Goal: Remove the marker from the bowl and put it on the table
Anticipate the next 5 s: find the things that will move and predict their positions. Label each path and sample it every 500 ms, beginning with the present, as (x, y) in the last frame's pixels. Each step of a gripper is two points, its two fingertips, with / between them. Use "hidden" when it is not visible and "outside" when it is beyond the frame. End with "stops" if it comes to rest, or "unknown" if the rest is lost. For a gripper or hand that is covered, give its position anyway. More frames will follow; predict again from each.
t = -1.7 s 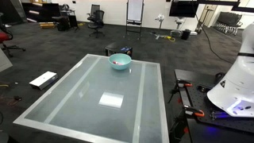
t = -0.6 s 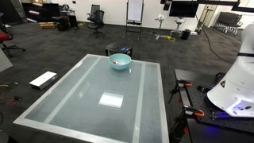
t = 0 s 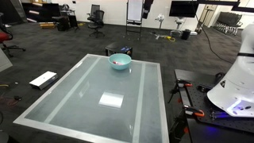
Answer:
gripper: (147, 11)/(144, 17) (140, 18)/(133, 23) (138, 24)/(129, 28) (138, 30)/(128, 33) (137, 31)/(128, 34) (137, 33)/(127, 36) (134, 36)/(124, 40) (132, 40)/(123, 44) (128, 44)/(119, 48) (125, 47)/(116, 50) (124, 49)/(116, 53)

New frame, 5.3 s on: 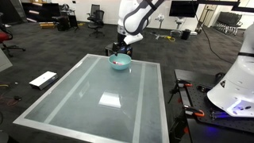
red-capped white marker: (119, 64) (119, 64) (119, 64) (119, 64) (119, 64) (119, 64) (119, 63) (120, 62) (119, 58) (118, 53) (116, 52)
gripper: (125, 51)/(116, 55) (126, 55)/(117, 58) (126, 57)/(118, 61) (126, 57)/(118, 62) (126, 59)/(119, 64) (126, 60)/(120, 65) (124, 63)/(122, 65) (123, 63)/(122, 64) (121, 59)/(119, 60) (121, 54)/(119, 55) (120, 49)/(119, 50)

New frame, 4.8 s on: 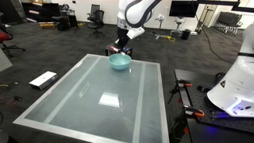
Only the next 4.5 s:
red-capped white marker: (118, 51) (114, 53) (110, 56) (108, 72) (109, 85) (112, 95) (112, 99) (113, 102) stops
gripper: (121, 51)/(119, 52) (118, 48)/(117, 49) (115, 55)/(114, 57) (111, 69)/(111, 71) (113, 86)/(115, 88) (116, 92)/(118, 95) (115, 94)/(117, 98) (113, 90)/(119, 99) (110, 79)/(116, 91) (111, 73)/(118, 85)

